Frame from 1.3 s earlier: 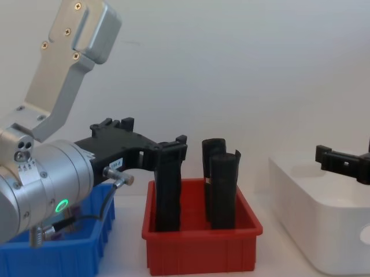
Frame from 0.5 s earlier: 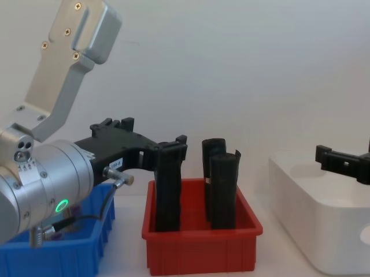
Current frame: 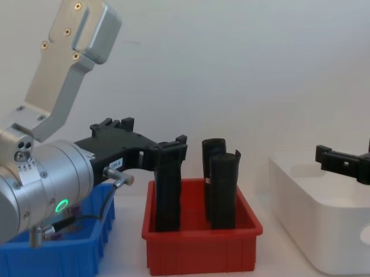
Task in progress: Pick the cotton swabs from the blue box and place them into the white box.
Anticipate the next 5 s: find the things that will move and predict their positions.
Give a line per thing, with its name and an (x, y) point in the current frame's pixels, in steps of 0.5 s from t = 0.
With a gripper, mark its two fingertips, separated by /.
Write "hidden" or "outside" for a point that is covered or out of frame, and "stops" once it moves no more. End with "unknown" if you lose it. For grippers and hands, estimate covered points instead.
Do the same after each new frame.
clear swab jar with light blue lid: (47, 231) (47, 231) (47, 231) (47, 231) (47, 231) (47, 231) (47, 231) (47, 231) (48, 231) (48, 231) (53, 211)
left gripper: (183, 145)/(129, 126) (175, 149)/(121, 131) (167, 152)/(113, 136) (159, 155)/(105, 141) (125, 164)/(75, 153) (97, 178)/(51, 169) (83, 194)/(37, 186) (75, 206)/(31, 200) (68, 213)/(33, 209) (64, 216)/(35, 212) (68, 193)/(39, 188)

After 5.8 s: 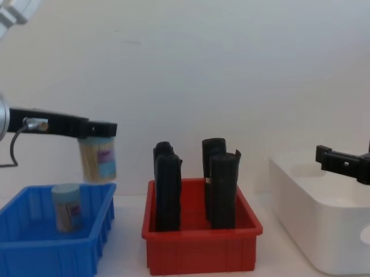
clear swab jar with light blue lid: (97, 154) (133, 135) (157, 123) (162, 121) (164, 120) stops
left gripper: (113, 130)/(83, 128) (148, 106)/(117, 106) (172, 92)/(142, 93) (178, 89)/(147, 90) (180, 88)/(149, 89) stops
right gripper: (320, 154)/(369, 145) (317, 155)/(367, 146) (301, 160)/(353, 148) (246, 170)/(295, 151) (211, 166)/(260, 144) (181, 158)/(230, 136) (165, 150)/(215, 127) (159, 144)/(209, 122) (153, 144)/(203, 122) (147, 146)/(196, 124) (146, 147)/(190, 127)

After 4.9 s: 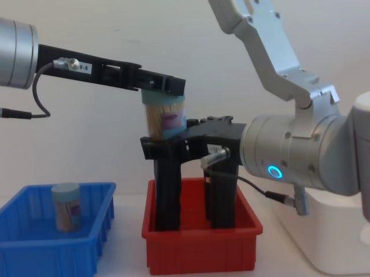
clear swab jar with light blue lid: (165, 120) (166, 119) (171, 118) (183, 117) (220, 118) (275, 122) (329, 126) (334, 139) (345, 169) (367, 226) hidden
left gripper: (181, 87)/(150, 89) (182, 87)/(145, 87) (184, 88)/(136, 83) (185, 88)/(132, 82) stops
right gripper: (145, 147)/(191, 126) (149, 145)/(187, 129) (153, 146)/(192, 129) (165, 146)/(203, 131) (201, 148)/(240, 135) (253, 151)/(293, 140) (306, 154)/(346, 145) (314, 164)/(351, 155) (318, 174)/(356, 164) (312, 170)/(360, 158) (316, 152)/(364, 141)

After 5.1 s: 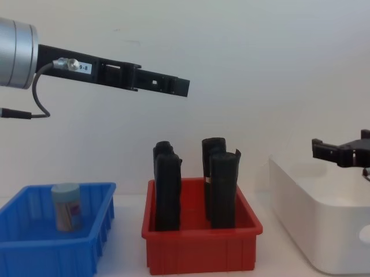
left gripper: (186, 88)/(131, 81) (186, 88)/(131, 82) (187, 109)/(138, 99) (186, 127)/(142, 110) (185, 138)/(137, 119) (184, 145)/(131, 125) stops
right gripper: (316, 148)/(365, 137) (319, 140)/(369, 130) (321, 145)/(369, 136) (321, 152)/(369, 143) (320, 154)/(369, 145) (320, 154)/(369, 145) (320, 154)/(369, 145) (320, 154)/(369, 145) (320, 154)/(369, 145) (310, 157)/(360, 146) (277, 161)/(321, 147)

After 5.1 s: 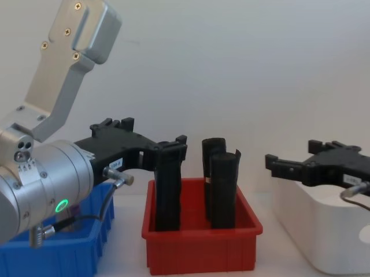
black garbage bag roll: (224, 199) (224, 199) (224, 199) (224, 199) (222, 198) (223, 175) (241, 131) (288, 101) (341, 101) hidden hidden
right gripper: (269, 162)/(312, 147) (239, 167)/(279, 151) (218, 174)/(253, 156) (204, 177)/(237, 159) (199, 175)/(231, 159) (203, 148)/(233, 138) (222, 101)/(254, 96) (268, 70)/(303, 66) (321, 69)/(355, 65) (335, 74)/(369, 69) (337, 72)/(369, 68)

